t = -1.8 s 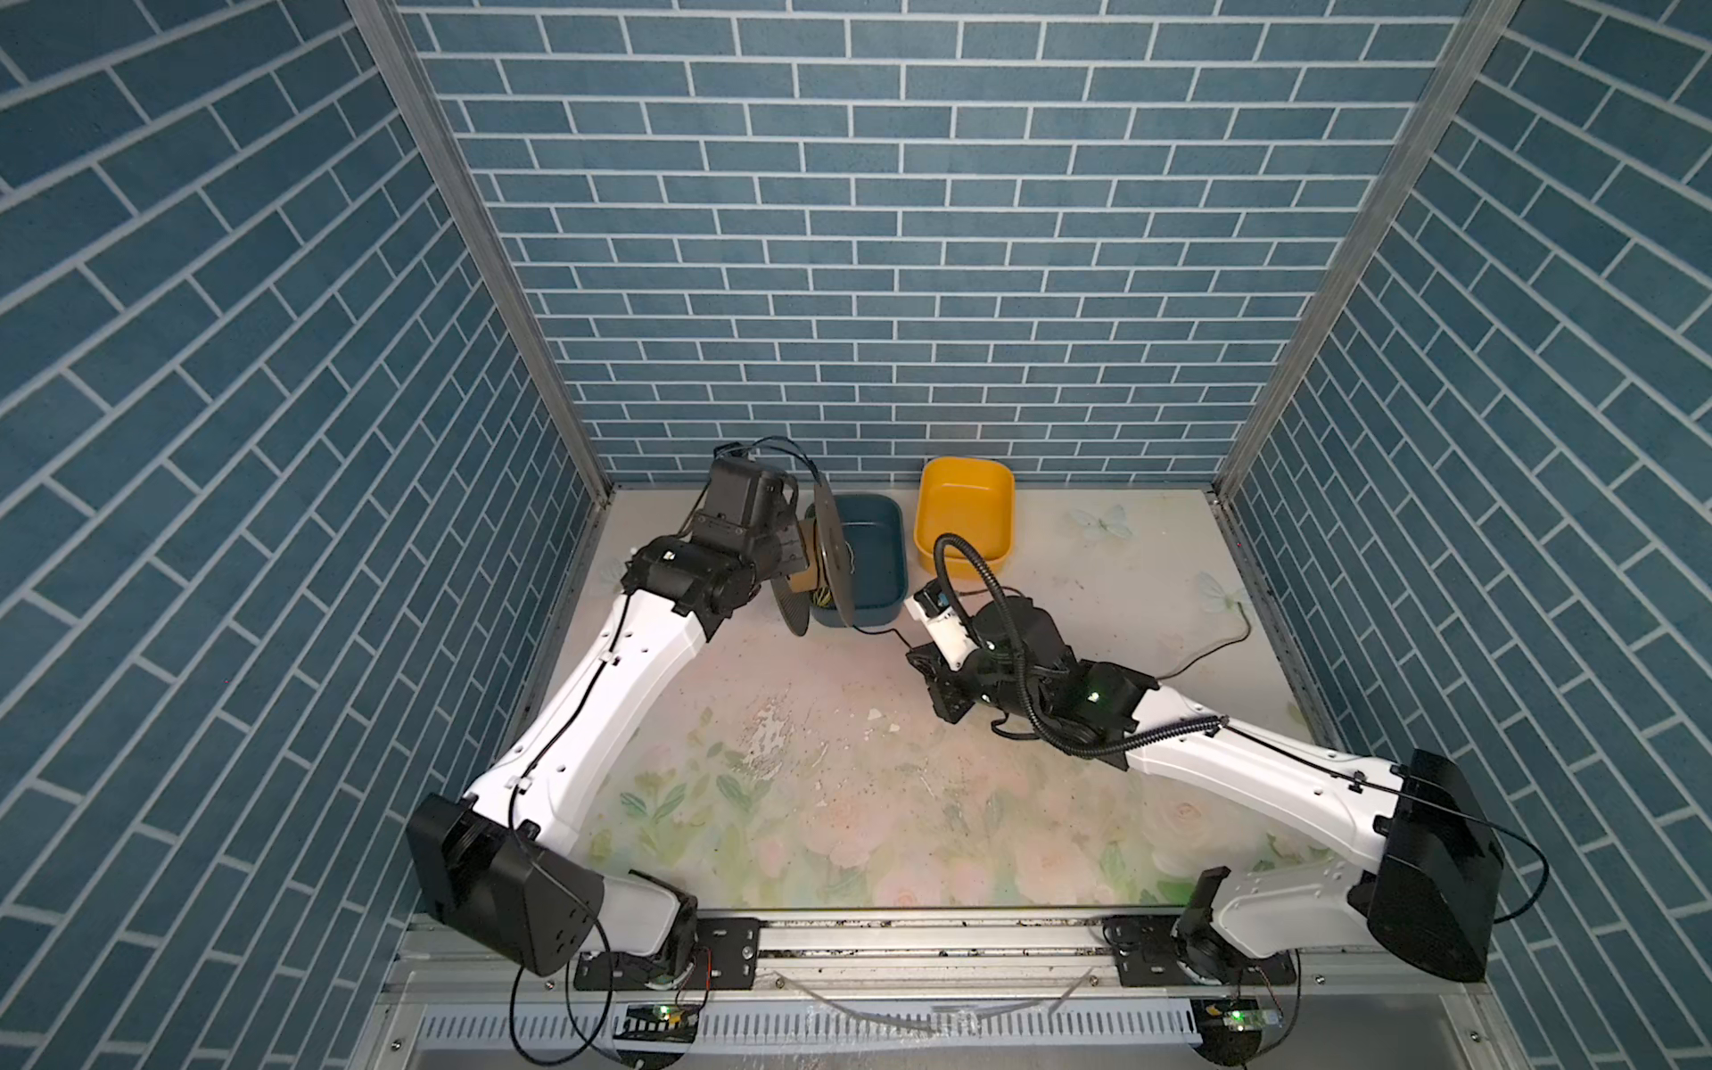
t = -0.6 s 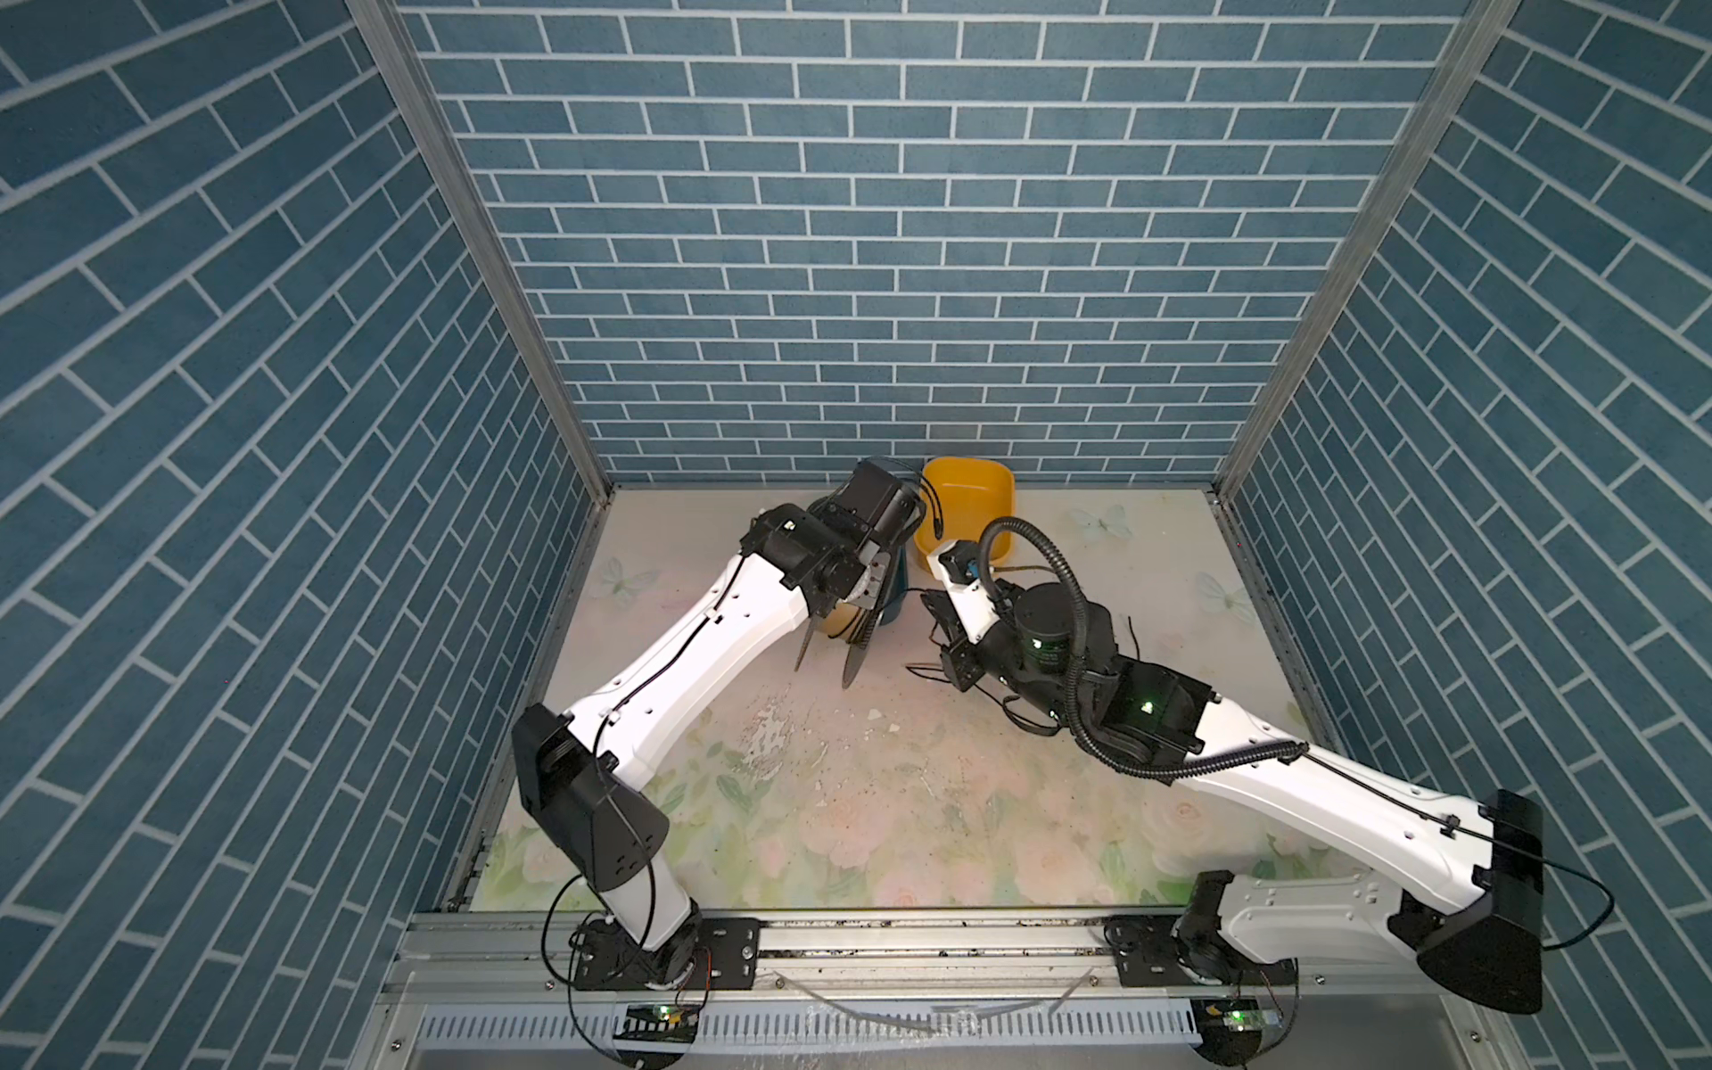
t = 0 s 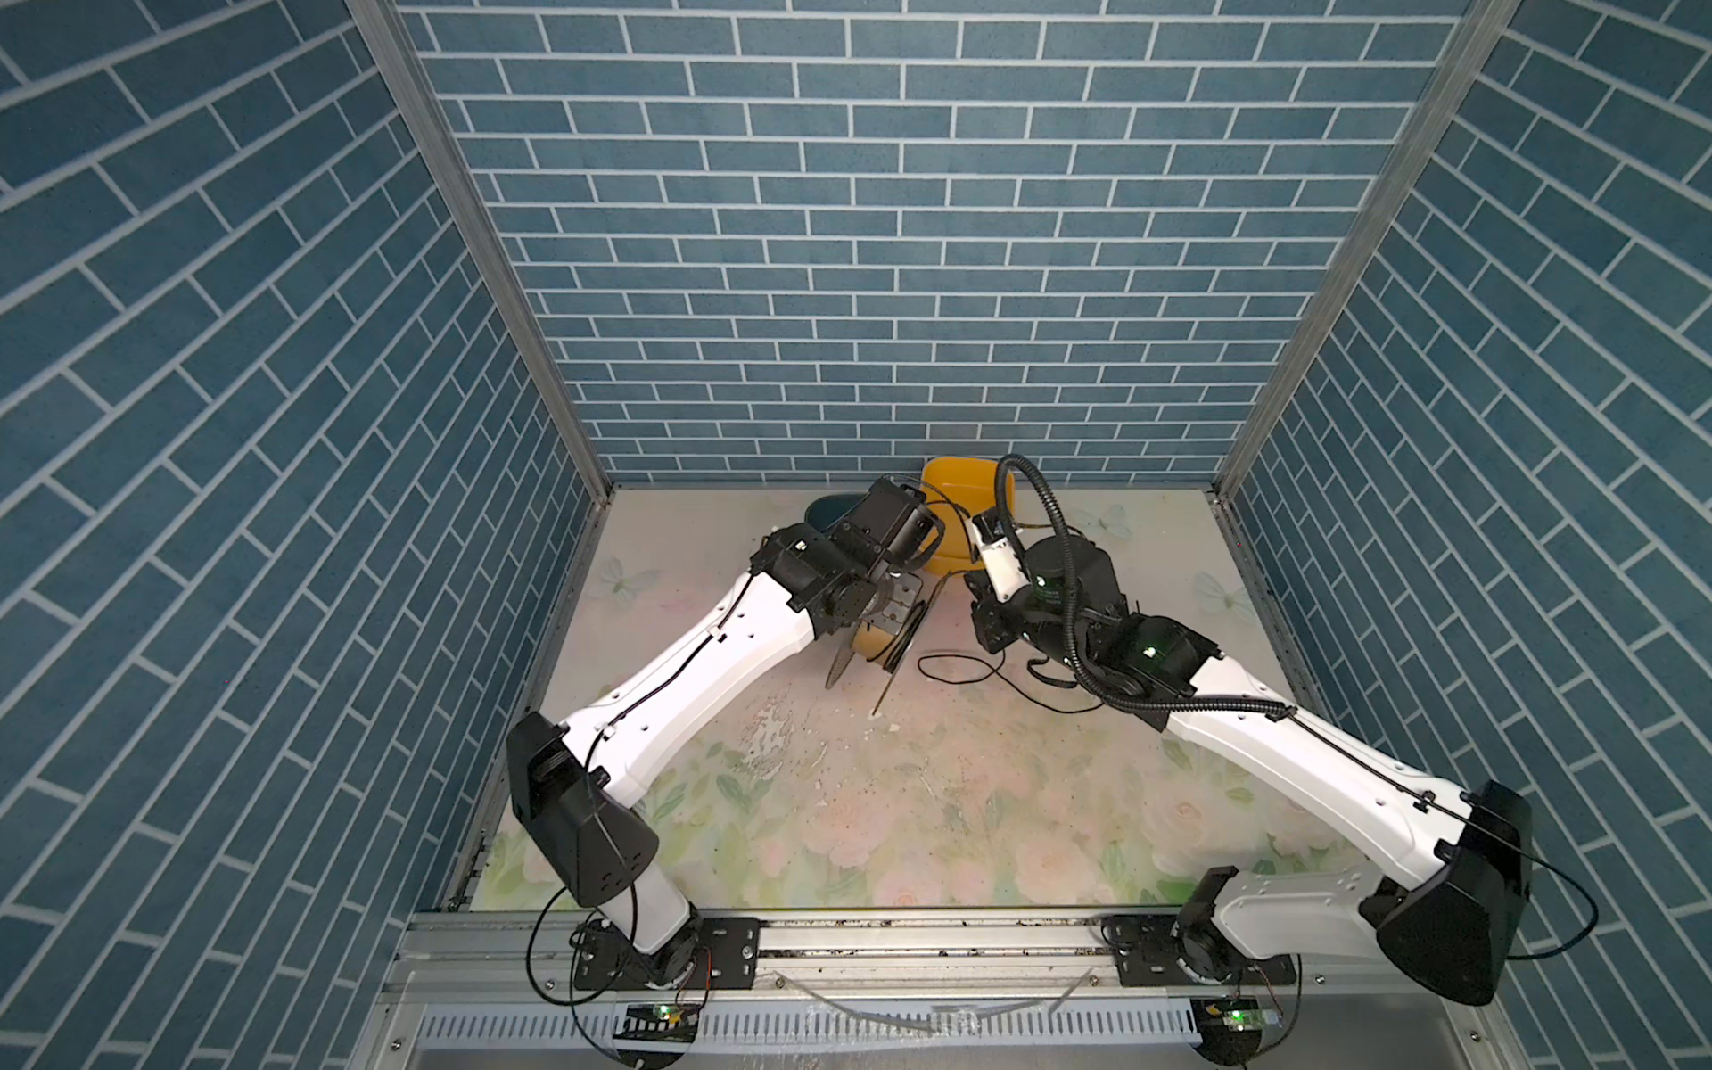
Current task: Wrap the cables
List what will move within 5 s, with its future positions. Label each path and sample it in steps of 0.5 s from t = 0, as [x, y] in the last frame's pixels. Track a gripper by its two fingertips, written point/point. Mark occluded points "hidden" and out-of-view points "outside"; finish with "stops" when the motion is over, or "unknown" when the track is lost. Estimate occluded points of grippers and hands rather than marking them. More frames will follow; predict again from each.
grey cable spool: [880, 629] [888, 631] [879, 627] [873, 620] [878, 604] [889, 592] [892, 582] [887, 568] [859, 556] [830, 555] [830, 556]
thin black cable: [984, 666] [990, 666] [990, 678] [975, 674] [974, 656] [984, 643] [987, 639] [986, 639] [968, 637] [936, 637] [920, 637]
robot's left gripper: [878, 587]/[881, 589] [888, 589]/[891, 591] [879, 587]/[882, 588] [858, 572]/[861, 573] [863, 554]/[865, 555] [870, 547]/[873, 547] [872, 540]/[875, 541] [858, 527]/[861, 527] [820, 531]/[822, 530] [783, 527]/[786, 526] [793, 537]/[796, 536]
robot's right gripper: [970, 576]/[971, 576] [970, 579]/[972, 579] [973, 600]/[990, 592] [967, 635]/[1002, 616] [969, 655]/[1008, 633] [972, 663]/[997, 651] [973, 644]/[982, 640] [981, 637]/[982, 637] [973, 646]/[974, 646] [930, 657]/[931, 656] [890, 669]/[890, 668]

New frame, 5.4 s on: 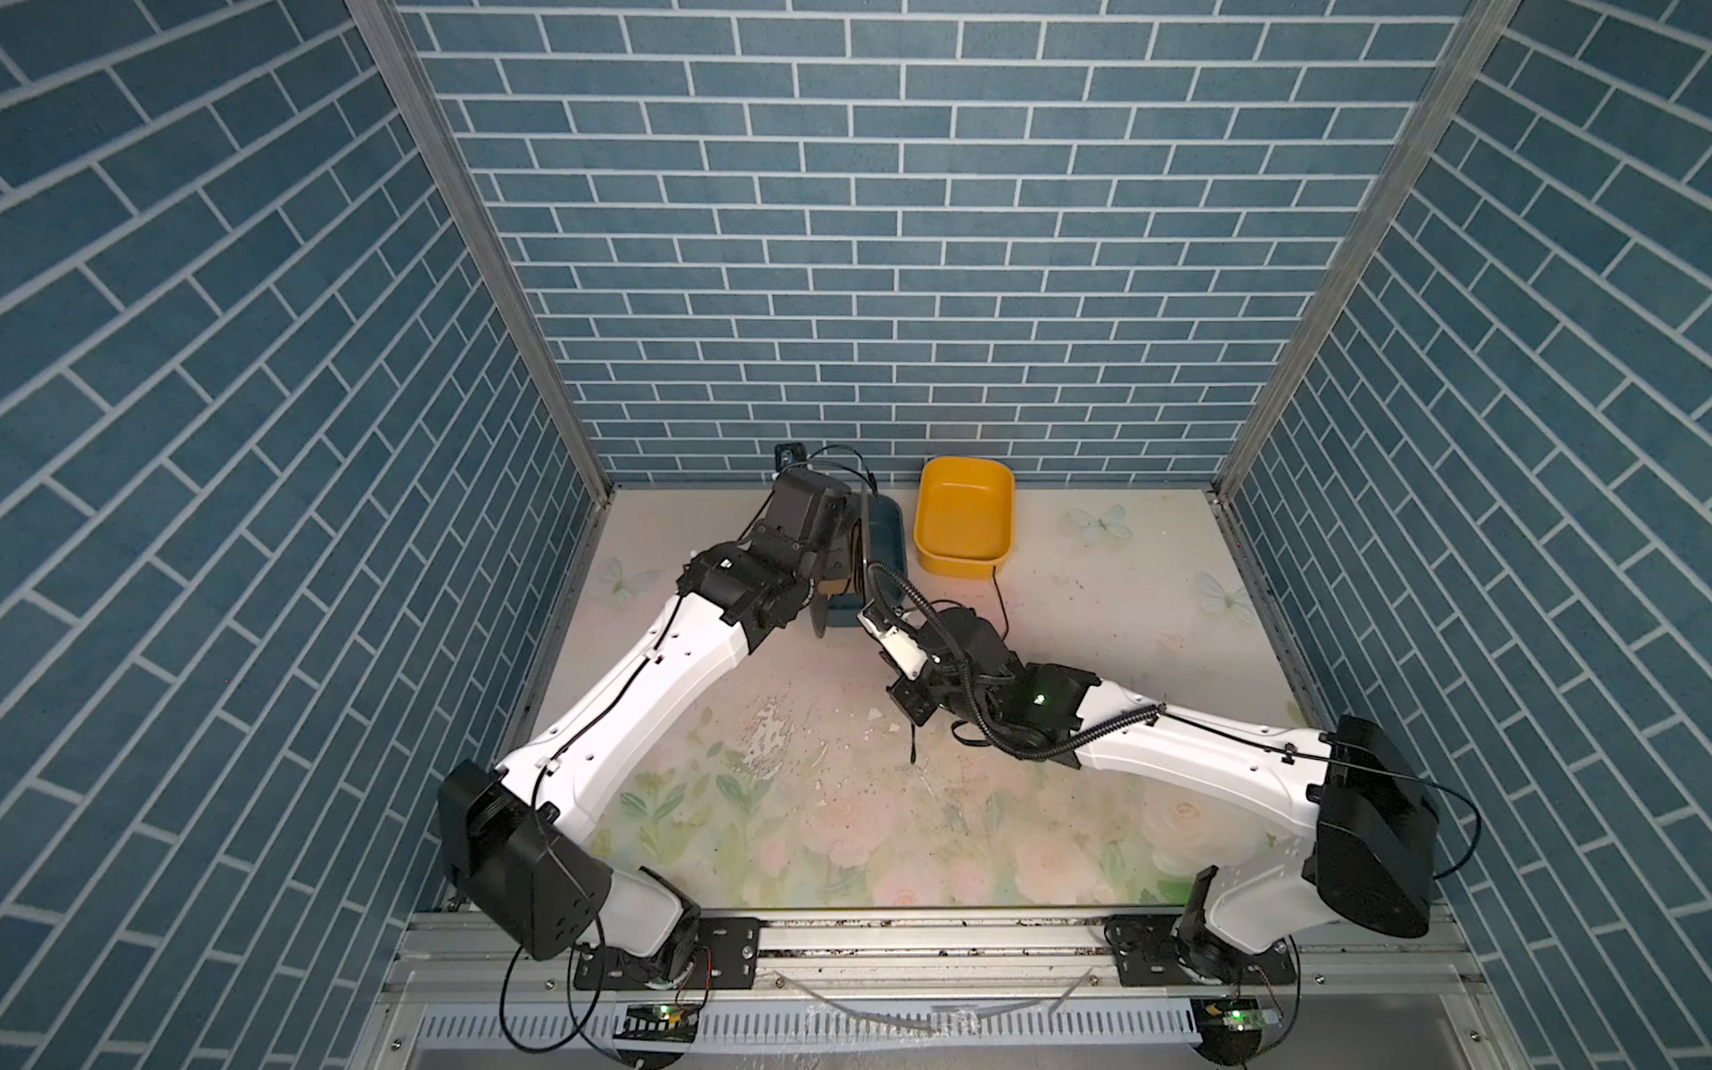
grey cable spool: [843, 559] [885, 562] [906, 569] [912, 578] [916, 587] [919, 602] [920, 615] [919, 626] [921, 638] [921, 633] [916, 603]
thin black cable: [920, 637] [935, 621] [942, 616] [948, 616] [953, 617] [960, 618] [968, 612] [976, 601] stops
robot's left gripper: [813, 532]/[816, 532] [864, 524]/[867, 524] [887, 527]/[890, 528] [904, 523]/[907, 524] [910, 541]/[913, 542] [913, 566]/[916, 567] [918, 578]/[921, 580] [917, 586]/[920, 588] [924, 591]/[927, 593] [909, 583]/[912, 584] [898, 557]/[901, 559]
robot's right gripper: [884, 653]/[885, 652] [915, 617]/[916, 616] [939, 594]/[941, 594] [955, 587]/[956, 587] [955, 606]/[957, 605] [959, 607]/[968, 602] [983, 594]/[988, 592] [1005, 580]/[1011, 578] [1017, 580]/[1026, 579] [1000, 595]/[1022, 590] [991, 617]/[1033, 603]

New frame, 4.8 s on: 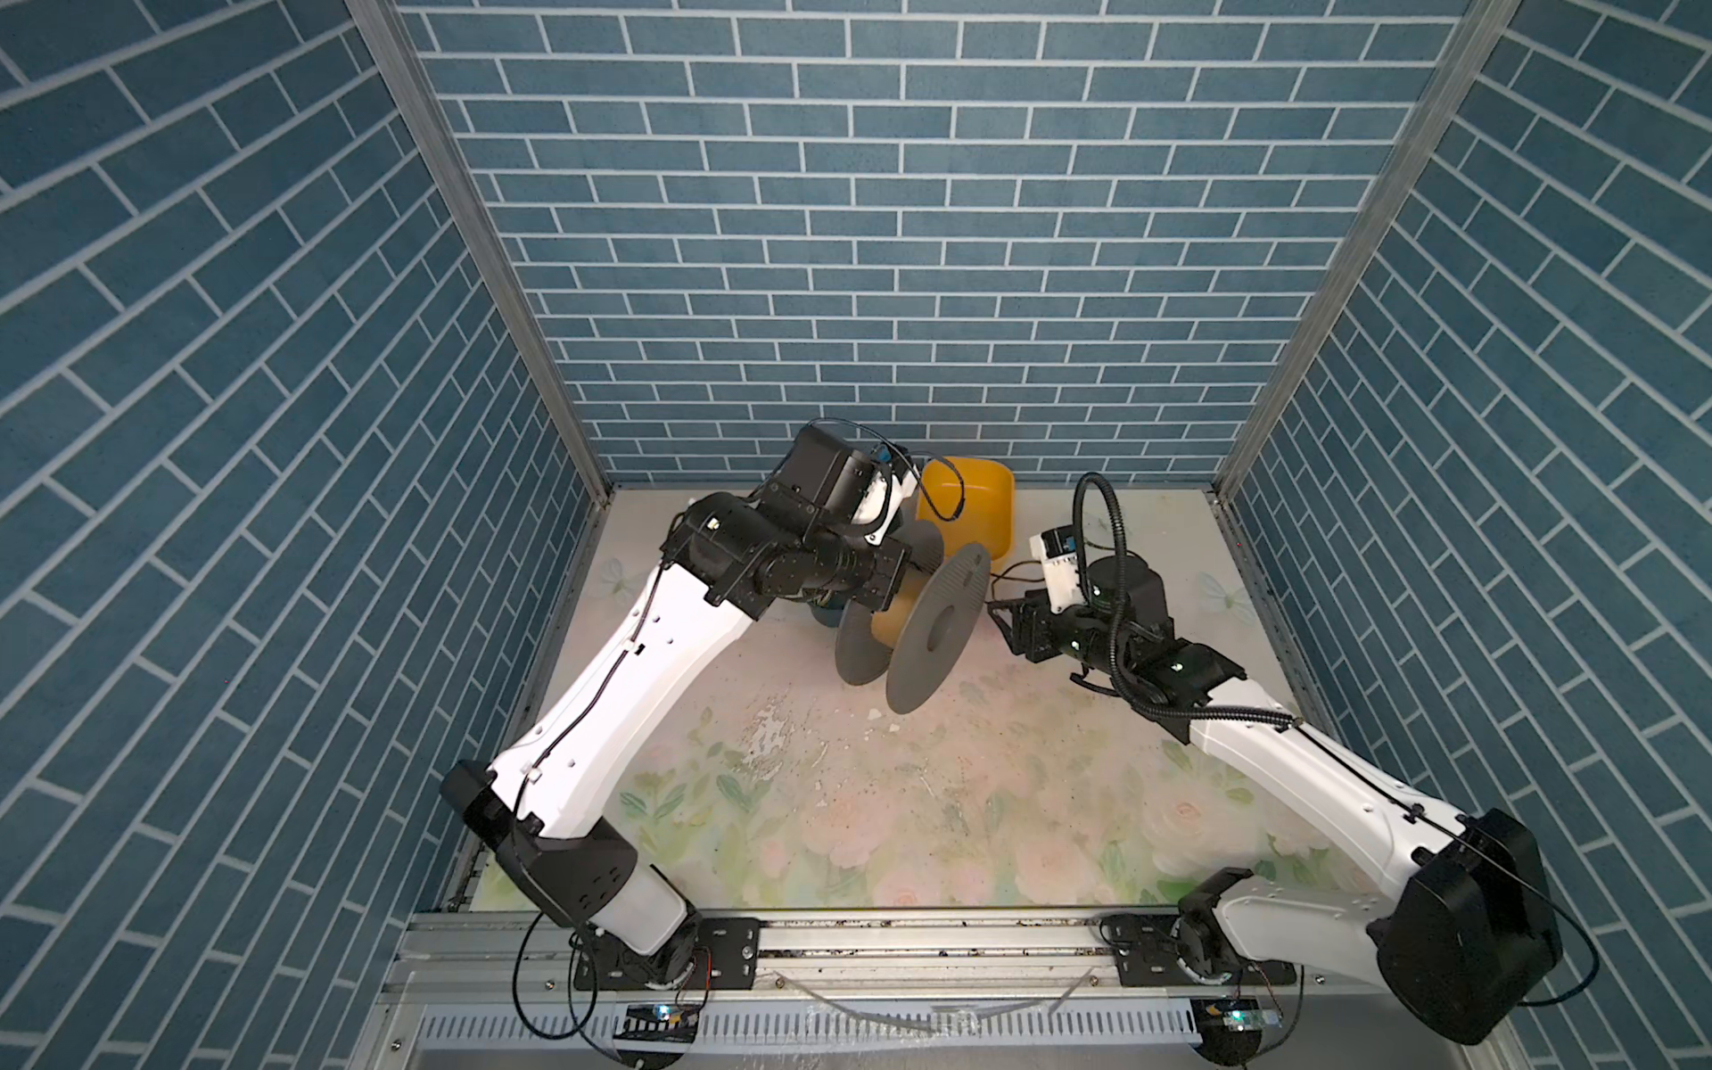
grey cable spool: [915, 615] [917, 584] [919, 573] [922, 574] [921, 574] [918, 573] [917, 569] [891, 560] [835, 540] [808, 538] [807, 521]
thin black cable: [984, 588] [974, 597] [973, 629] [962, 614] [961, 605] [965, 605] [970, 600] [968, 584] [950, 562] [947, 572] [927, 583]
robot's left gripper: [898, 568]/[901, 569] [897, 535]/[900, 536] [899, 523]/[902, 524] [898, 529]/[901, 530] [900, 526]/[903, 527] [895, 526]/[898, 527] [893, 526]/[896, 526] [852, 514]/[855, 514] [790, 511]/[792, 510] [757, 516]/[759, 515] [753, 499]/[756, 497]
robot's right gripper: [991, 606]/[1025, 596] [994, 630]/[1034, 615] [998, 621]/[1034, 606] [996, 629]/[1029, 609] [958, 641]/[981, 626] [999, 624]/[1034, 612] [972, 656]/[997, 636] [974, 644]/[974, 643] [1043, 635]/[1043, 635] [1054, 648]/[1055, 648] [996, 669]/[997, 668]

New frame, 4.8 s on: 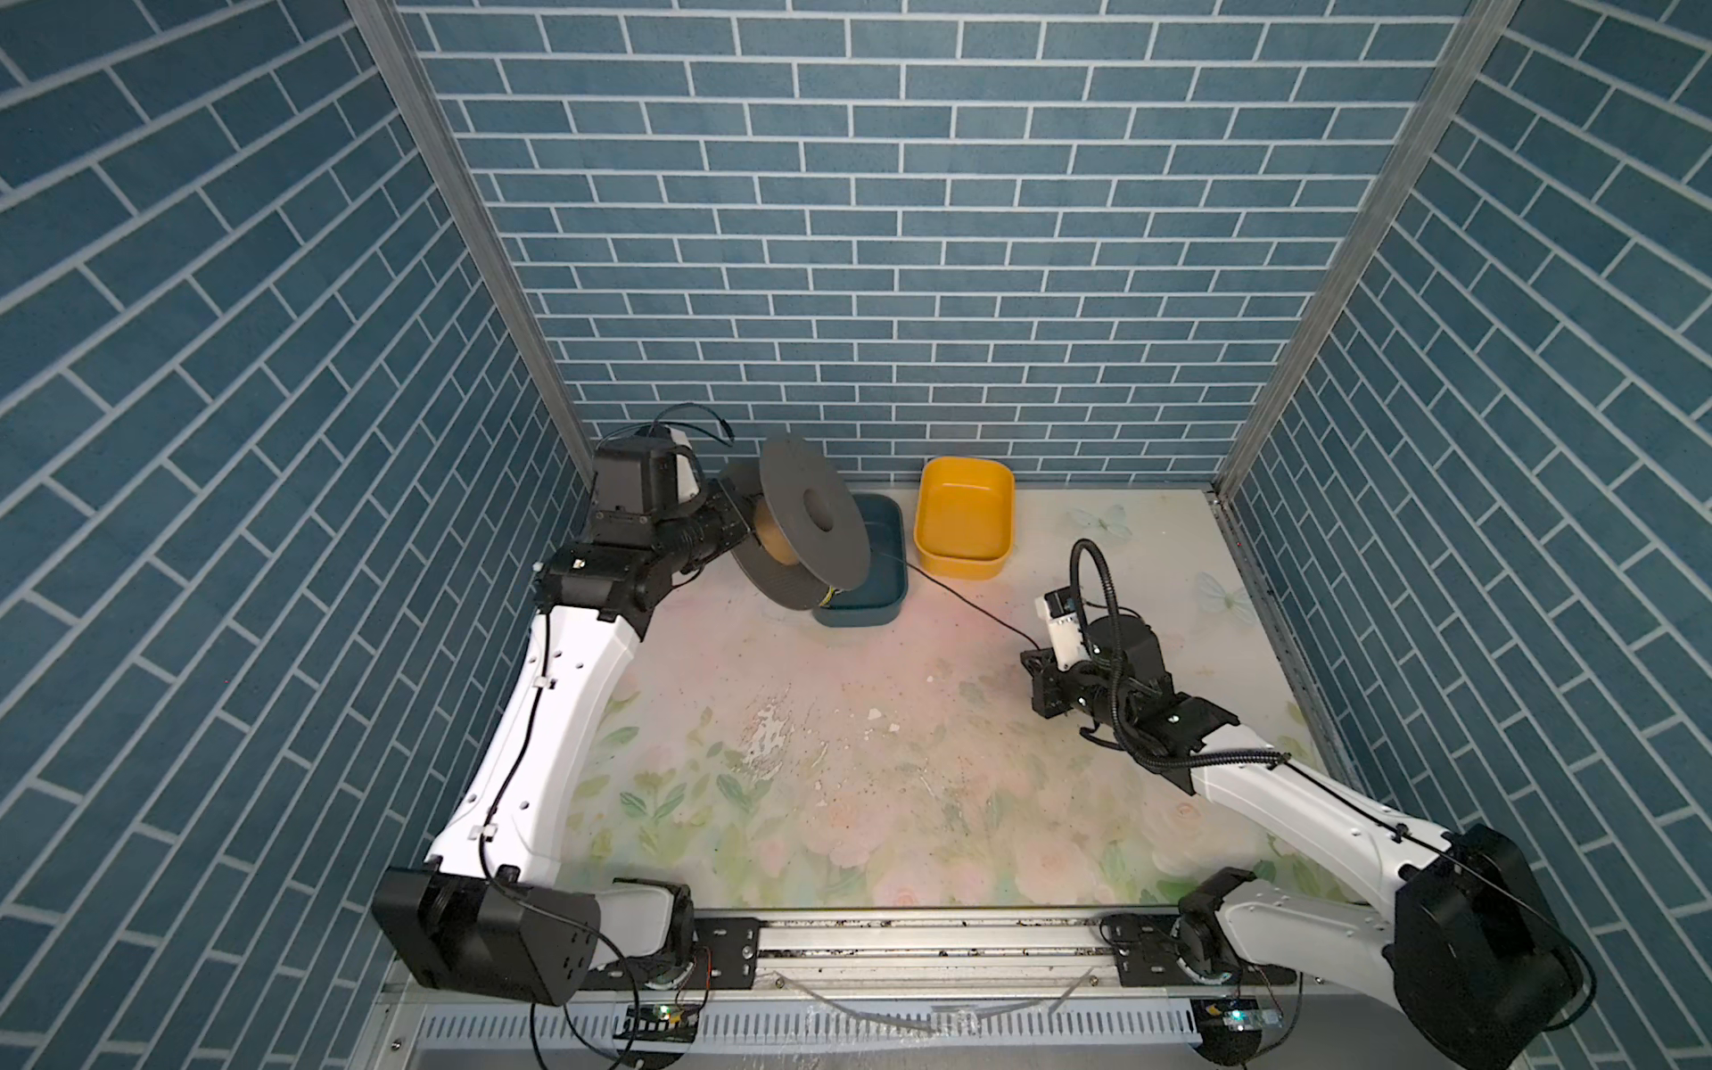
grey cable spool: [797, 522] [821, 519] [852, 539] [867, 549] [878, 585] [885, 642] [896, 647] [912, 615] [901, 590] [890, 564] [887, 567]
thin black cable: [934, 578] [917, 591] [902, 605] [901, 609] [927, 588] [950, 594] [971, 607] [984, 637] [961, 598] [938, 559] [947, 562]
robot's left gripper: [748, 505]/[750, 503] [776, 493]/[779, 492] [832, 506]/[835, 506] [855, 521]/[858, 521] [870, 539]/[873, 540] [880, 600]/[883, 601] [883, 600]/[885, 601] [885, 572]/[887, 573] [874, 548]/[876, 548] [850, 533]/[853, 533] [853, 533]/[855, 532]
robot's right gripper: [1022, 658]/[1023, 658] [958, 674]/[959, 673] [911, 678]/[912, 677] [918, 652]/[919, 651] [958, 614]/[959, 613] [1011, 583]/[1012, 582] [994, 596]/[995, 595] [973, 636]/[990, 629] [986, 645]/[1011, 634] [1003, 678]/[1024, 670] [1010, 675]/[1038, 668]

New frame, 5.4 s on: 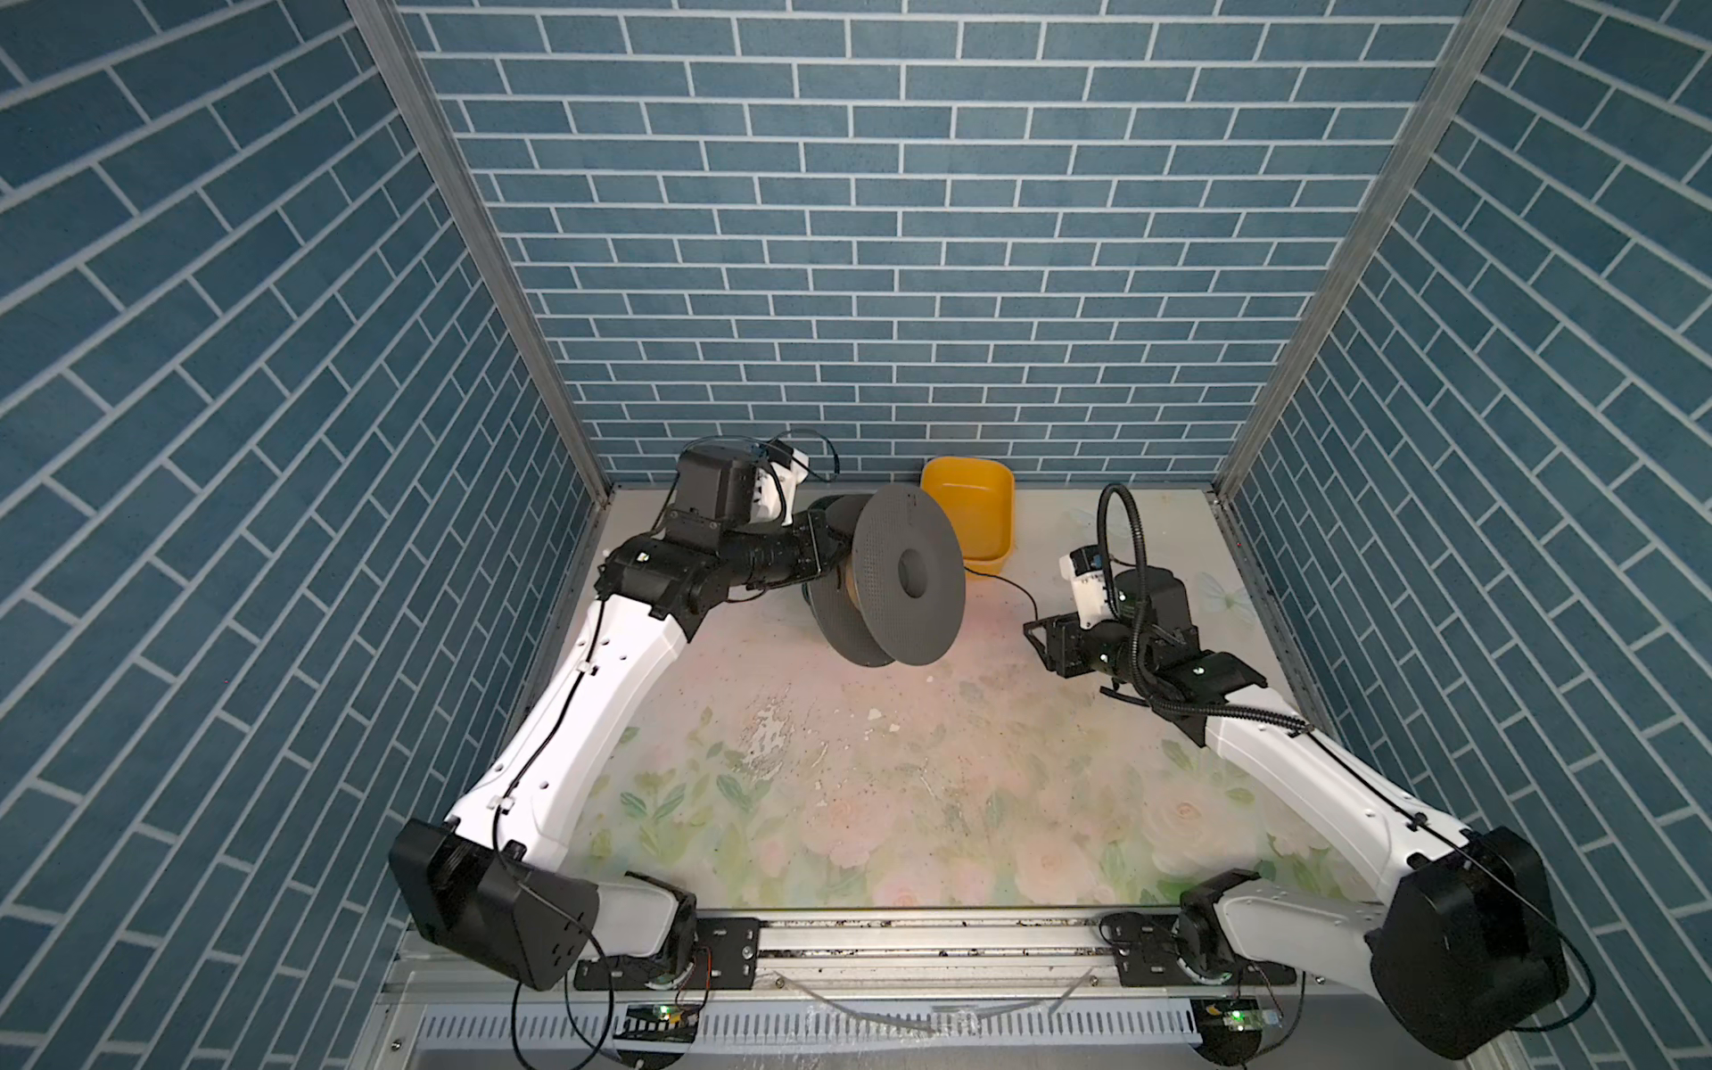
grey cable spool: [885, 575] [885, 591] [888, 594] [888, 594] [882, 584] [877, 568] [910, 591] [935, 631] [947, 657] [943, 663] [959, 655]
thin black cable: [960, 572] [955, 588] [955, 591] [955, 590] [945, 600] [921, 622] [930, 622] [948, 615] [958, 623] [958, 632] [973, 634]
robot's left gripper: [850, 545]/[852, 544] [848, 558]/[851, 558] [851, 560]/[853, 559] [852, 560]/[854, 559] [847, 556]/[850, 556] [843, 542]/[845, 541] [881, 552]/[883, 552] [917, 592]/[919, 592] [935, 613]/[937, 614] stops
robot's right gripper: [1026, 628]/[1055, 622] [1022, 625]/[1047, 620] [1012, 623]/[1033, 617] [1016, 603]/[1028, 600] [1021, 609]/[1022, 609] [987, 648]/[987, 648] [960, 645]/[961, 644] [959, 577]/[960, 577] [982, 564]/[983, 564] [989, 578]/[990, 578] [1001, 590]/[1001, 590]

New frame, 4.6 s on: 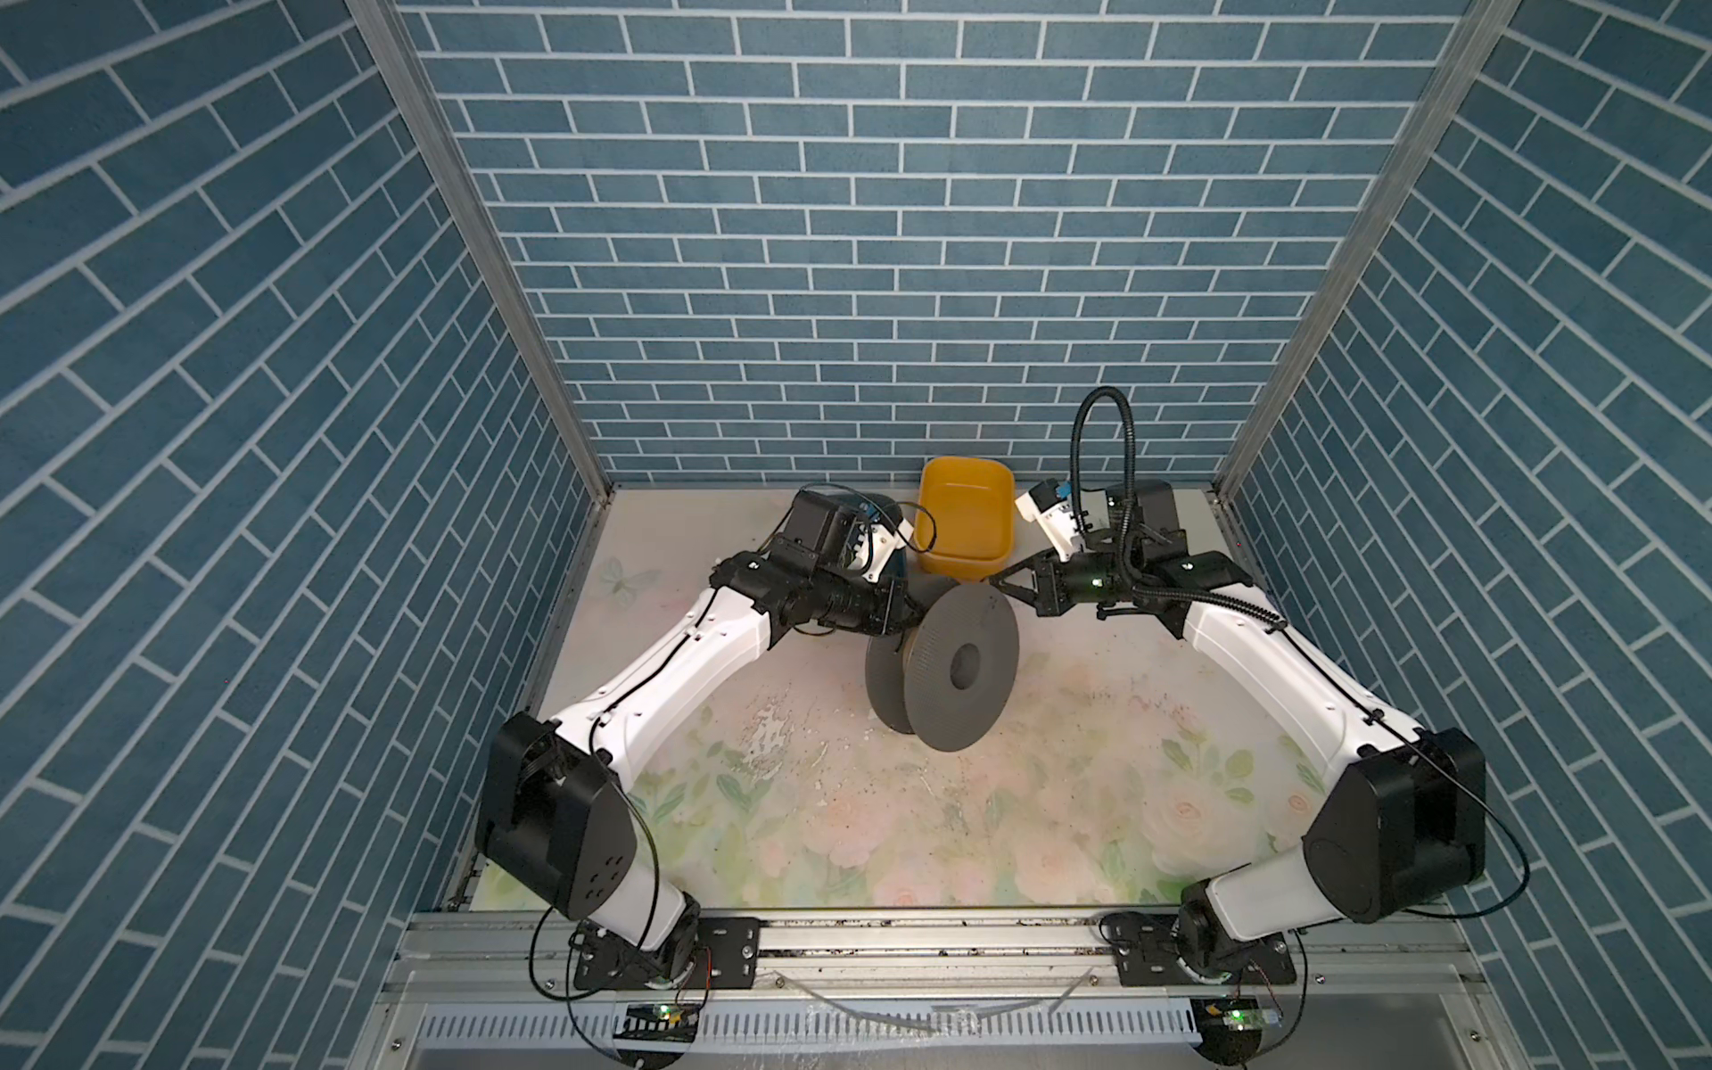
grey cable spool: [942, 663] [963, 653] [971, 621] [976, 612] [980, 607] [976, 599] [968, 588] [967, 593] [966, 598] [978, 603] [993, 608]
thin black cable: [958, 634] [976, 634] [984, 615] [989, 610] [994, 607] [993, 604] [990, 599] hidden hidden hidden hidden
robot's left gripper: [922, 615]/[924, 615] [934, 608]/[936, 608] [937, 584]/[938, 583] [942, 578]/[943, 577] [943, 576]/[944, 575] [936, 565]/[937, 564] [928, 563]/[929, 562] [924, 560]/[925, 559] [924, 575]/[925, 573] [939, 583]/[939, 581] [959, 595]/[960, 593]
robot's right gripper: [991, 583]/[992, 583] [1005, 588]/[1005, 588] [1008, 599]/[1008, 599] [1016, 590]/[1016, 590] [1024, 584]/[1024, 585] [1040, 577]/[1044, 579] [1053, 571]/[1061, 574] [1059, 584]/[1075, 590] [1070, 596]/[1081, 607] [1056, 584]/[1061, 600] [1048, 580]/[1048, 590]

